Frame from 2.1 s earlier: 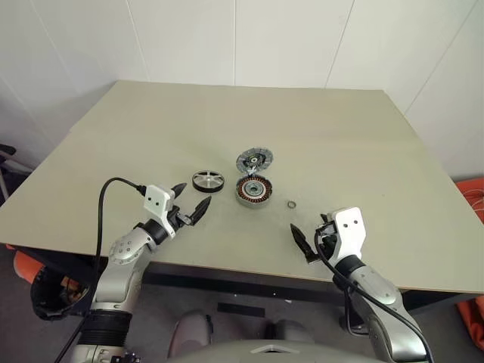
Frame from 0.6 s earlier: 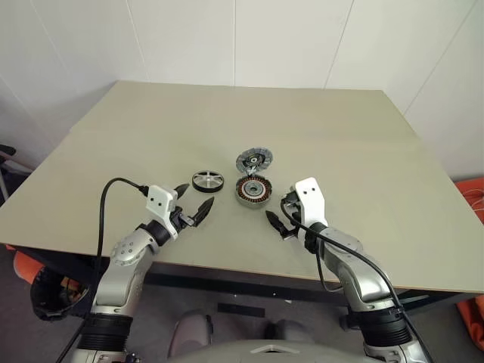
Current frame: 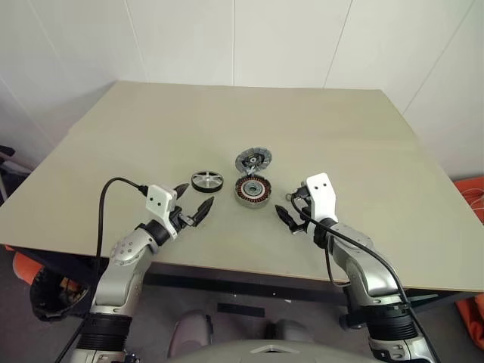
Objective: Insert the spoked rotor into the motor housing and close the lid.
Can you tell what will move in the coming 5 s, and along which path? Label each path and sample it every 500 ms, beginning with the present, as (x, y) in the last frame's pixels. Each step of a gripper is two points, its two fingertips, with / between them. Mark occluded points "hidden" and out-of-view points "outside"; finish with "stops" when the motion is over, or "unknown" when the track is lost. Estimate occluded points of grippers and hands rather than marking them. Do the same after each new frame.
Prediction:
small metal ring: (289, 197) (286, 200) (285, 199) (276, 192) (257, 184) (248, 186) hidden hidden hidden hidden hidden
right gripper: (275, 205)/(296, 192) (273, 202)/(294, 191) (277, 198)/(290, 192) (274, 192)/(278, 189) (255, 184)/(259, 181) (246, 186)/(250, 183) (244, 183)/(247, 180) (243, 175)/(247, 172) (241, 178)/(245, 175) stops

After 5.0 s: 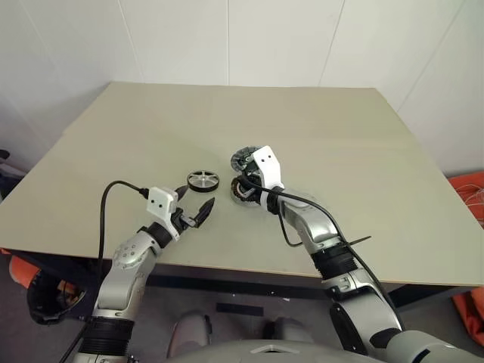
right gripper: (237, 178)/(244, 174) (244, 178)/(250, 175) (243, 185)/(247, 181) (239, 185)/(244, 180) (241, 176)/(249, 168) (244, 176)/(250, 162) (242, 177)/(248, 165) (243, 175)/(251, 164) (241, 178)/(248, 165) (242, 178)/(250, 166) (259, 177)/(282, 165)

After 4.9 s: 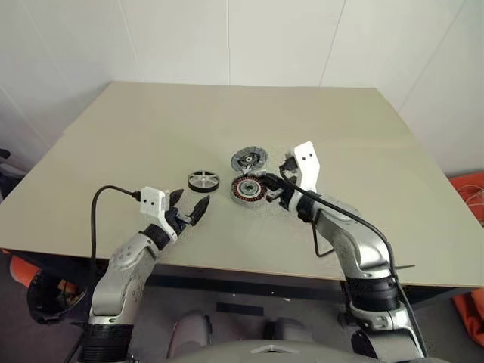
left gripper: (184, 189)/(209, 195) (192, 191)/(216, 194) (182, 199)/(206, 203) (191, 201)/(208, 201) (203, 202)/(212, 197) (201, 191)/(205, 187) (200, 186)/(203, 180) (203, 180)/(207, 171) (209, 172)/(216, 163) (204, 166)/(211, 167) (201, 173)/(210, 174)
right gripper: (258, 176)/(283, 164) (263, 182)/(279, 169) (242, 178)/(251, 165) (241, 176)/(251, 163) (242, 172)/(254, 159) (251, 172)/(267, 158) (255, 172)/(271, 158) stops

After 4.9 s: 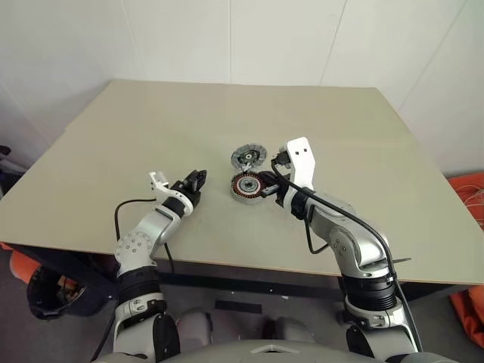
spoked rotor: (194, 181) (209, 191) (219, 203) (217, 207) (211, 218) (202, 222) (201, 219) (197, 219) (195, 206) (218, 187) (244, 184)
left gripper: (197, 170)/(206, 171) (216, 183)/(225, 187) (234, 197)/(240, 205) (232, 201)/(237, 209) (227, 216)/(230, 218) (218, 218)/(220, 216) (210, 220)/(213, 218) (203, 219)/(206, 216) (203, 207)/(205, 204) (226, 190)/(229, 187) (251, 186)/(254, 183)

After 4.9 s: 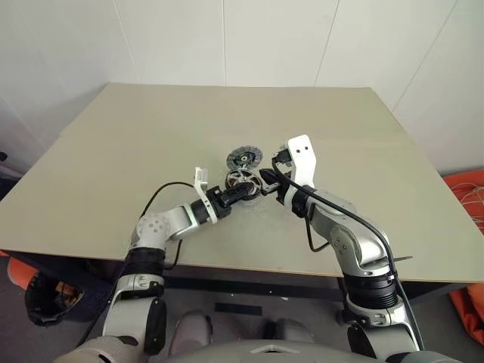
spoked rotor: (244, 184) (245, 183) (246, 183) (243, 182) (232, 184) (226, 186) stops
left gripper: (250, 187)/(253, 184) (252, 184)/(256, 181) (254, 182)/(258, 177) (252, 180)/(255, 176) (243, 180)/(246, 176) (239, 180)/(241, 176) (242, 182)/(245, 178) (245, 183)/(248, 180) (245, 184)/(249, 181) (241, 183)/(244, 180) (237, 183)/(240, 180)
right gripper: (259, 170)/(274, 159) (259, 170)/(274, 159) (259, 170)/(274, 158) (259, 169)/(274, 157) (258, 168)/(274, 157) (258, 169)/(273, 158) (259, 173)/(267, 165) (259, 178)/(261, 172) (259, 185)/(250, 176) (252, 193)/(236, 175) (241, 194)/(231, 175)

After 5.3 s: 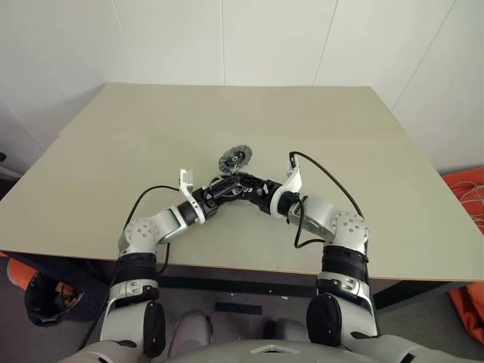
spoked rotor: (226, 187) (225, 185) (228, 182) (234, 179) (240, 175) (239, 178) (240, 181) (241, 181) (243, 178) (239, 182) (241, 184)
left gripper: (237, 182)/(240, 179) (239, 183)/(242, 180) (236, 185)/(239, 182) (229, 190)/(232, 186) (222, 194)/(225, 189) (223, 190)/(231, 190) (223, 185)/(237, 192) (223, 184)/(242, 194) stops
right gripper: (240, 194)/(231, 175) (235, 192)/(232, 181) (237, 188)/(236, 183) (243, 184)/(241, 179) (249, 181)/(247, 175) (249, 184)/(248, 179) (250, 187)/(249, 182) (251, 187)/(250, 183) (253, 184)/(249, 176) (257, 189)/(246, 168) (278, 185)/(264, 173)

